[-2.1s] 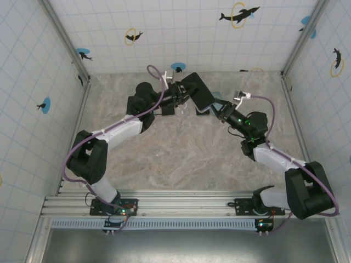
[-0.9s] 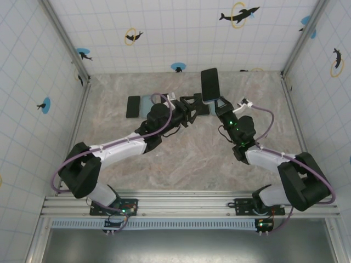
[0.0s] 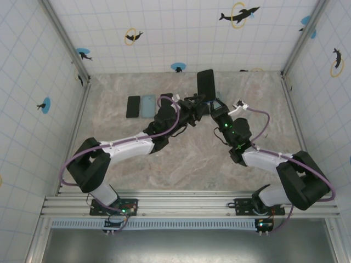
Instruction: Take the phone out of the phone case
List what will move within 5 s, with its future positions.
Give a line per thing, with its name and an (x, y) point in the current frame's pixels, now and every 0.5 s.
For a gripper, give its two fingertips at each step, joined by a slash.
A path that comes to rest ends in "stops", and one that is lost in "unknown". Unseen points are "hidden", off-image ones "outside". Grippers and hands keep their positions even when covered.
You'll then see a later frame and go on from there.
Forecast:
black smartphone with blue edges: (206, 85) (207, 86) (208, 85) (210, 83) (212, 85) (221, 96) (228, 100) (232, 102) (233, 103) (235, 103) (235, 106)
clear phone case with white ring: (206, 87) (207, 87) (208, 87) (216, 87) (233, 90) (254, 98) (262, 100) (263, 102) (263, 104) (261, 107) (257, 111)
left gripper: (205, 96)/(206, 105) (207, 93)/(207, 103) (209, 92)/(207, 99) (210, 91)/(208, 96) (212, 92)/(210, 97) (221, 101)/(219, 105) (228, 105)/(226, 109) (233, 106)/(230, 110) (234, 108)/(231, 112) (235, 107)/(233, 112) (236, 110)/(234, 114)
right gripper: (211, 102)/(217, 99) (211, 103)/(217, 99) (212, 101)/(217, 98) (218, 98)/(221, 97) (233, 99)/(236, 98) (255, 105)/(258, 104) (262, 107)/(265, 106) (264, 108)/(267, 107) (263, 110)/(267, 109) (261, 112)/(265, 111) (258, 116)/(261, 114)

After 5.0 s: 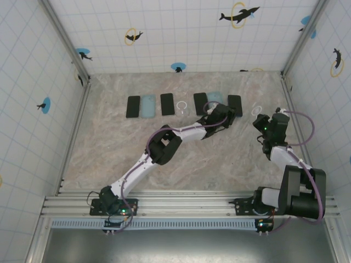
clear phone case with white ring: (257, 111) (251, 120) (247, 123) (247, 124) (247, 124) (247, 124) (248, 124) (250, 122) (254, 116) (252, 109) (250, 103)
left gripper: (236, 110)/(234, 114) (237, 111)/(235, 116) (237, 112)/(235, 118) (234, 113)/(233, 118) (231, 113)/(231, 118) (232, 111)/(232, 116) (233, 109)/(234, 115) (233, 109)/(235, 115) (230, 102)/(232, 109) (214, 98)/(215, 105) (197, 94)/(198, 101)
right gripper: (258, 116)/(261, 114) (253, 124)/(257, 122) (249, 128)/(253, 125) (249, 128)/(253, 126) (249, 128)/(253, 126) (249, 128)/(254, 126) (250, 129)/(254, 126) (251, 126)/(255, 124) (255, 120)/(258, 118) (253, 114)/(257, 112) (251, 108)/(255, 105)

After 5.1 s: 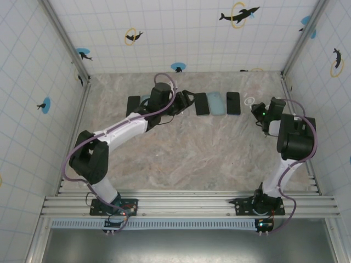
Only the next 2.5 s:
left gripper: (194, 94)/(194, 100) (186, 96)/(184, 102) (168, 102)/(166, 109) (147, 116)/(146, 125) (134, 132)/(136, 144) (131, 134)/(132, 147)
right gripper: (251, 106)/(254, 104) (249, 107)/(253, 104) (247, 107)/(250, 101) (240, 120)/(241, 110) (237, 141)/(239, 129) (245, 146)/(250, 133)

